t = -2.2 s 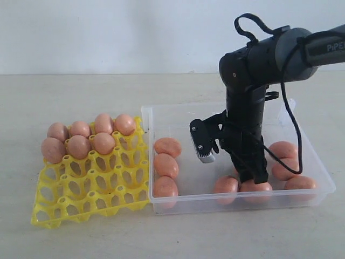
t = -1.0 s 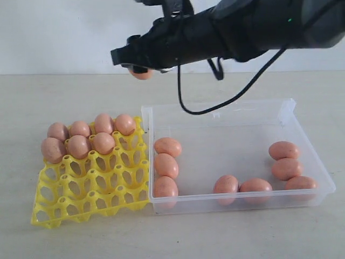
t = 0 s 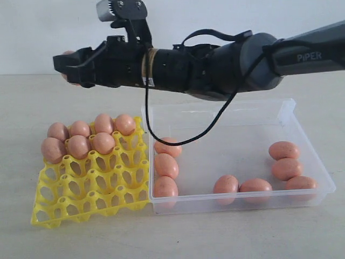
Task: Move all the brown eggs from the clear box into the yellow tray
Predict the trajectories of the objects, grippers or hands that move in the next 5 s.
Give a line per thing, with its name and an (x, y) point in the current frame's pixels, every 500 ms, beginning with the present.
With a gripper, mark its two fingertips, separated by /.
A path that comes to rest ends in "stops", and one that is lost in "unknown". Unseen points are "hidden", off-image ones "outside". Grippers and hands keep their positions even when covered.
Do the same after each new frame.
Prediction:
brown egg: (72, 68) (94, 107) (123, 133) (126, 135) (128, 137) stops
robot's right gripper: (54, 63)/(77, 58) (77, 110)/(96, 101) (98, 128)/(116, 119) (101, 132)/(119, 122) (99, 133)/(121, 120) (89, 68)/(104, 60) (165, 64)/(165, 64) (195, 117)/(195, 117) (175, 139)/(187, 120) (161, 142)/(172, 121) (164, 149)/(172, 127)

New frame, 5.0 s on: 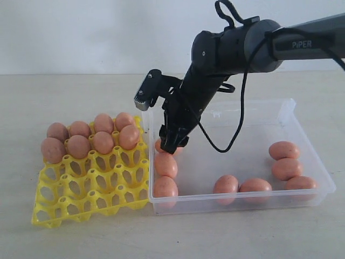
brown egg: (168, 147) (170, 142) (170, 128) (170, 112) hidden (86, 15) (18, 57) (29, 135) (24, 142) (35, 159) (42, 158)
robot's right gripper: (164, 149)/(172, 127) (169, 159)/(172, 138) (166, 152)/(171, 135) (159, 128)/(173, 115) (164, 98)/(185, 93) (57, 23)/(88, 17) outside/(21, 62) (8, 144)/(30, 136) (6, 160)/(28, 150) (18, 176)/(38, 162) (24, 172)/(44, 158)

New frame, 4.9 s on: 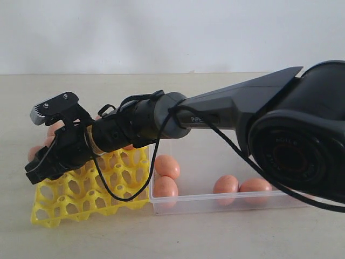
brown egg: (42, 158) (42, 158) (46, 164) (49, 167) stops
brown egg: (167, 167) (167, 167) (167, 167) (167, 167) (167, 167) (167, 167) (167, 167) (171, 165) (175, 161) (176, 160) hidden
robot's right gripper: (24, 172)/(44, 158) (24, 173)/(44, 158) (17, 178)/(44, 158) (11, 125)/(36, 108) (24, 31)/(24, 31) (156, 108)/(156, 108) (158, 160)/(179, 143) (156, 168)/(175, 151) (157, 168)/(173, 154) (151, 131)/(172, 120) (85, 85)/(113, 78)

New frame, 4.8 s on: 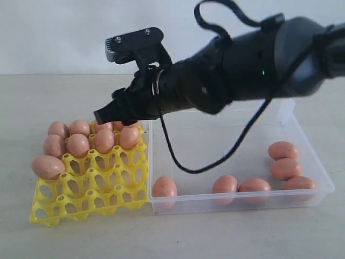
brown egg: hidden hidden (36, 108) (63, 141) (72, 151) (76, 156) (78, 160) (79, 162) stops
robot's right gripper: (111, 108)/(136, 98) (49, 72)/(79, 67) (5, 116)/(30, 105) (38, 150)/(60, 136) (53, 154)/(72, 137) (56, 163)/(74, 146) (56, 164)/(75, 144) (53, 162)/(75, 141) (42, 100)/(51, 93) (77, 56)/(77, 56) (168, 124)/(168, 124)

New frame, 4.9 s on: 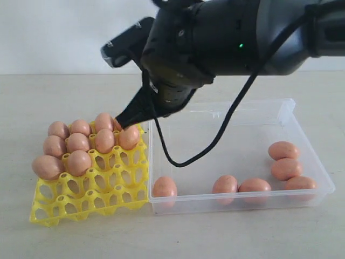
brown egg: (164, 192) (164, 192) (165, 192) (170, 193) (167, 184) (136, 136) (105, 89) (81, 68) (79, 137) (73, 136) (74, 137)
robot's right gripper: (161, 104)/(162, 104) (160, 151)/(184, 143) (161, 185)/(186, 176) (152, 188)/(177, 181) (155, 194)/(178, 187) (158, 155)/(182, 148) (119, 134)/(145, 125) (56, 51)/(81, 51) (53, 143)/(75, 132) (46, 139)/(69, 128) (52, 141)/(73, 125)

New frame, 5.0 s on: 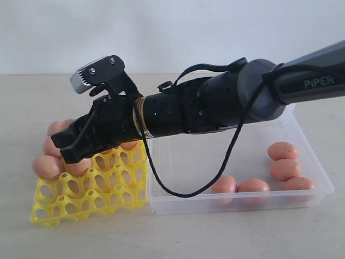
brown egg: (74, 137) (105, 149) (100, 145) (101, 145) (101, 148) (101, 148) (104, 159) stops
robot's right gripper: (52, 141)/(73, 125) (85, 150)/(104, 134) (80, 147)/(98, 131) (77, 145)/(97, 131) (76, 148)/(96, 136) (76, 148)/(96, 136) (72, 151)/(98, 134) (73, 92)/(80, 88) (241, 85)/(241, 85) (218, 147)/(244, 138) (204, 181)/(237, 178)

